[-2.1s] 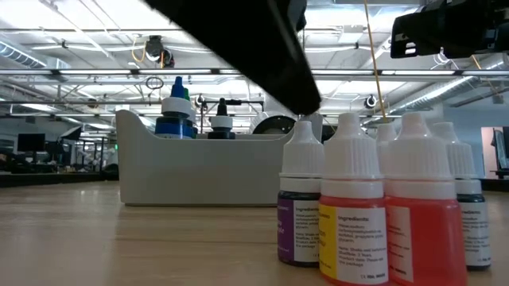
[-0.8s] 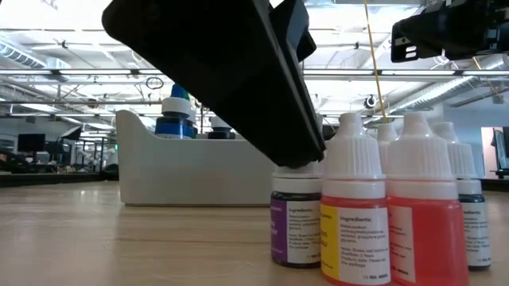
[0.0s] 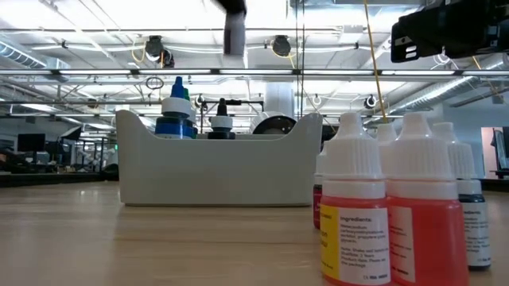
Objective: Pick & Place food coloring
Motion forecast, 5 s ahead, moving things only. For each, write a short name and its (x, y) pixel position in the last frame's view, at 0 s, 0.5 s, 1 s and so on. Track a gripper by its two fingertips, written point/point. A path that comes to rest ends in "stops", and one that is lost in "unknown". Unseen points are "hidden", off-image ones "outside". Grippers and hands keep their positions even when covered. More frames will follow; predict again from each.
purple-label food coloring bottle: (235, 29) (247, 111) (233, 113) (218, 116) (212, 151) hidden hidden hidden hidden hidden hidden
robot's left gripper: (248, 19)/(246, 17) (252, 112)/(250, 114) (253, 114)/(251, 116) (237, 95)/(235, 96) (226, 134)/(224, 136) (224, 153)/(222, 156) (233, 149)/(229, 152) outside outside outside outside

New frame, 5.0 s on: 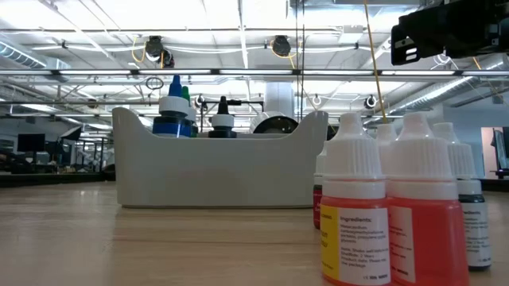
robot's left gripper: outside (152, 22)/(152, 22) (151, 62)/(150, 61) stops
robot's right gripper: (400, 27)/(400, 27) (411, 38)/(411, 38) (342, 38)/(342, 38) outside (282, 50)/(245, 66) (351, 105)/(312, 107) (309, 107)/(279, 112) (337, 6)/(284, 54) (356, 31)/(297, 68) (321, 141)/(281, 152) (351, 150)/(301, 161)

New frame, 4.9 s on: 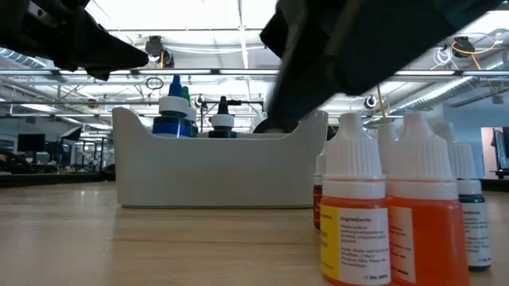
yellow-label food coloring bottle: (353, 205) (353, 205) (356, 205) (336, 192) (290, 100) (239, 66) (235, 93) (242, 130) (244, 133) hidden hidden
orange food coloring bottle: (422, 207) (422, 207) (424, 207) (406, 206) (412, 206) stops
robot's right gripper: (333, 141)/(287, 153) (378, 198)/(314, 197) (365, 233)/(316, 225) (325, 219)/(304, 216) (275, 141)/(259, 147) (217, 16)/(217, 21) (228, 119)/(228, 119) (235, 132)/(236, 131) (238, 134)/(238, 133) (239, 145)/(240, 144) (238, 153)/(238, 153)

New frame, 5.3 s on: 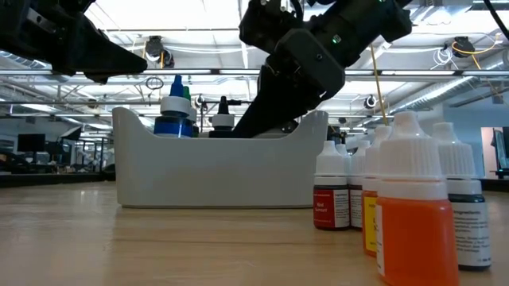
robot's left gripper: (150, 65)/(148, 64) (150, 65)/(148, 64) (150, 65)/(148, 64) (150, 66)/(148, 64) (149, 67)/(148, 66) (149, 68)/(147, 67) (149, 68)/(147, 67) (146, 66)/(144, 64) outside outside (444, 17)/outside
robot's right gripper: (236, 151)/(236, 151) (243, 163)/(244, 162) (243, 164)/(244, 163) (235, 157)/(237, 156) (251, 31)/(250, 37) outside (504, 41)/(501, 41) (425, 37)/(425, 37) (439, 43)/(439, 43) (450, 55)/(450, 55) (456, 68)/(456, 68)

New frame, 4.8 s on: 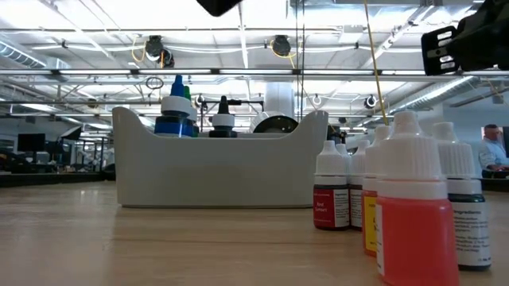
orange food coloring bottle: (414, 207) (414, 207) (414, 207) (414, 207) (414, 207) (414, 207) (415, 207) (421, 209) (424, 211) (426, 211) (436, 214)
orange bottle with yellow label: (388, 195) (388, 195) (388, 195) (388, 195) (388, 195) (388, 195) (395, 194) (415, 191) hidden hidden hidden
dark blue food coloring bottle: (454, 200) (454, 200) (454, 200) (454, 200) (454, 200) (454, 200) (459, 201) (475, 202) stops
robot's left gripper: outside (367, 90)/outside (357, 163)/outside (365, 172)/outside (362, 174)/(506, 153) (362, 171)/(504, 149) (388, 161)/(490, 142) (429, 147)/outside (383, 257)/outside (427, 208)/outside (412, 224)/outside
robot's right gripper: (453, 54)/(453, 54) (457, 70)/(457, 70) stops

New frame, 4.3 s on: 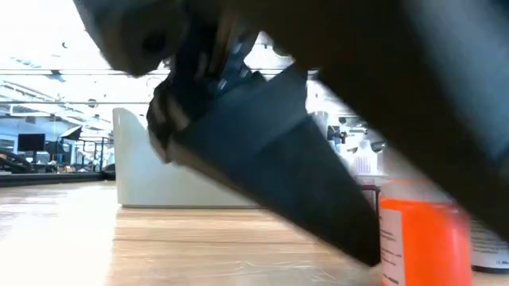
orange food coloring bottle: (422, 211) (432, 213) (441, 215) (449, 216) (453, 217) (453, 217) (457, 218) (460, 218) (465, 196) (485, 81) (465, 30)
robot's left gripper: (401, 255)/outside (399, 226)/outside (424, 222)/outside (431, 215)/outside (436, 169)/outside (438, 162)/outside (454, 162)/outside (408, 184)/outside (407, 186)/outside (429, 184)/(496, 175) outside

